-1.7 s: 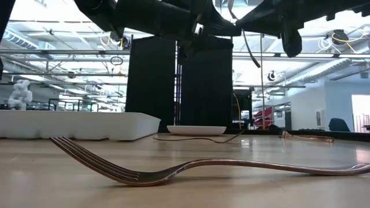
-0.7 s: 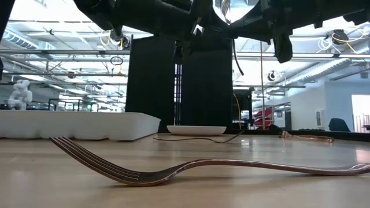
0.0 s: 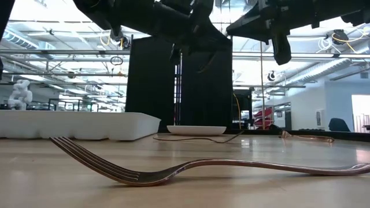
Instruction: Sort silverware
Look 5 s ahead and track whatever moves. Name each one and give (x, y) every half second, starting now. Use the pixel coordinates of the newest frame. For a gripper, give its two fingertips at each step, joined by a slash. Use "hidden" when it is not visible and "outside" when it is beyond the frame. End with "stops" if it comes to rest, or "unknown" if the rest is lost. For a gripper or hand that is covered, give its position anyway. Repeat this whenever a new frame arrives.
copper fork: (216, 48) (213, 48) (177, 61) (133, 93) hidden hidden hidden hidden hidden hidden hidden
robot's left gripper: (226, 50)/(229, 48) (224, 51)/(224, 51) (183, 66)/(183, 66) (127, 106)/(127, 106) (118, 116)/(118, 116) (112, 122)/(116, 119) (125, 101)/(130, 97) (151, 51)/(153, 45) (186, 11)/(185, 2) (203, 38)/(204, 32) (210, 55)/(213, 50)
robot's right gripper: (229, 27)/(229, 27) (226, 26)/(228, 30) (240, 32)/(244, 43) (245, 50)/(249, 59) (244, 49)/(248, 59) (243, 47)/(248, 57) (243, 46)/(248, 57) (269, 38)/(259, 55) (354, 64)/(326, 86) (307, 65)/(301, 70) (291, 112)/(296, 111)

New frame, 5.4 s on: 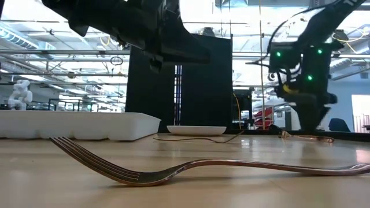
copper fork: (306, 137) (306, 137) (279, 124) (224, 68) hidden hidden hidden hidden hidden (210, 18) (219, 42)
robot's left gripper: (207, 60)/(210, 55) (207, 60)/(210, 55) (208, 57)/(211, 51) (191, 37)/(193, 31) (198, 3)/outside outside outside outside outside (177, 3)/outside (188, 14)/outside
robot's right gripper: (304, 134)/(310, 132) (317, 143)/(319, 143) (286, 128)/(286, 128) (232, 78)/(232, 78) (220, 6)/(220, 6) outside outside outside outside (213, 34)/(213, 34) (236, 62)/(236, 62)

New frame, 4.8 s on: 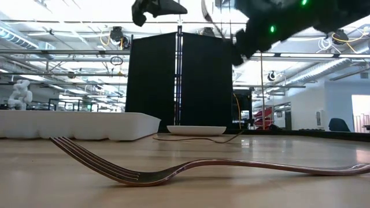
copper fork: (219, 30) (218, 61) (204, 54) (200, 53) (196, 50) (193, 51) (185, 52) (148, 57) (110, 80) hidden hidden
robot's left gripper: (187, 9)/outside (187, 33)/(198, 21) (189, 49)/(198, 37) (190, 54)/(199, 42) (192, 53)/(199, 44) (195, 50)/(196, 49) (188, 48)/(188, 48) (146, 57)/(146, 57) (117, 87)/(117, 87) (110, 119)/(110, 119) (106, 127)/(112, 123)
robot's right gripper: (230, 50)/(230, 50) (236, 70)/(236, 70) (221, 64)/(221, 64) (216, 63)/(216, 63) (208, 59)/(208, 59) (205, 61)/(205, 60) (210, 51)/(217, 42) (215, 65)/(219, 60) (214, 69)/(214, 70) (218, 73)/(217, 74) (220, 74)/(219, 76)

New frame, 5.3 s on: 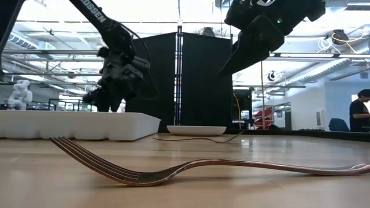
copper fork: hidden hidden hidden hidden hidden hidden (292, 101) (228, 59) (213, 50) (210, 49) (207, 48)
robot's left gripper: (103, 118)/(112, 113) (107, 77)/(112, 70) (156, 15)/outside outside (194, 3)/outside (195, 5)/outside (193, 21)/(195, 7) (186, 45)/(194, 34) (193, 42)/(202, 31) (200, 38)/(207, 27) (197, 48)/(205, 37)
robot's right gripper: (220, 74)/(218, 76) (244, 70)/(238, 73) (352, 70)/(329, 81) outside outside outside (276, 96)/(276, 96) (214, 49)/(214, 49) (209, 47)/(209, 47) (207, 46)/(207, 46) (202, 44)/(203, 44)

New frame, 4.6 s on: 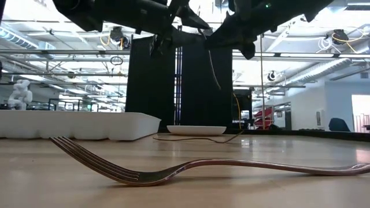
copper fork: (209, 49) (207, 48) (196, 49) (152, 62) (123, 92) (109, 105) (105, 114) hidden hidden hidden hidden
robot's left gripper: (200, 38)/(208, 27) (197, 47)/(204, 36) (202, 38)/(202, 38) (164, 41)/(164, 41) (131, 91)/(131, 91) (118, 105)/(118, 105) (118, 116)/(118, 116) (113, 120)/(118, 117) (127, 97)/(133, 91) (162, 46)/(162, 36) (193, 18)/(190, 5)
robot's right gripper: (205, 46)/(205, 46) (202, 43)/(202, 43) (200, 39)/(202, 41) (206, 38)/(211, 48) (210, 44)/(214, 55) (218, 51)/(220, 61) (221, 51)/(222, 61) (221, 49)/(222, 59) (221, 49)/(222, 59) (256, 22)/(243, 47) outside

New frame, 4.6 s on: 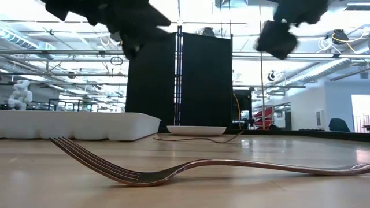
robot's left gripper: (169, 37)/(169, 26) (194, 17)/(192, 4) (195, 15)/(193, 3) (196, 11)/outside (196, 13)/(194, 0) (198, 16)/(196, 5) (199, 16)/(198, 5) (199, 16)/(198, 5) (199, 16)/(197, 5) (199, 17)/(198, 5) (203, 72)/(207, 58)
robot's right gripper: (271, 19)/(256, 47) outside outside outside outside outside outside outside outside outside (302, 108)/(302, 108)

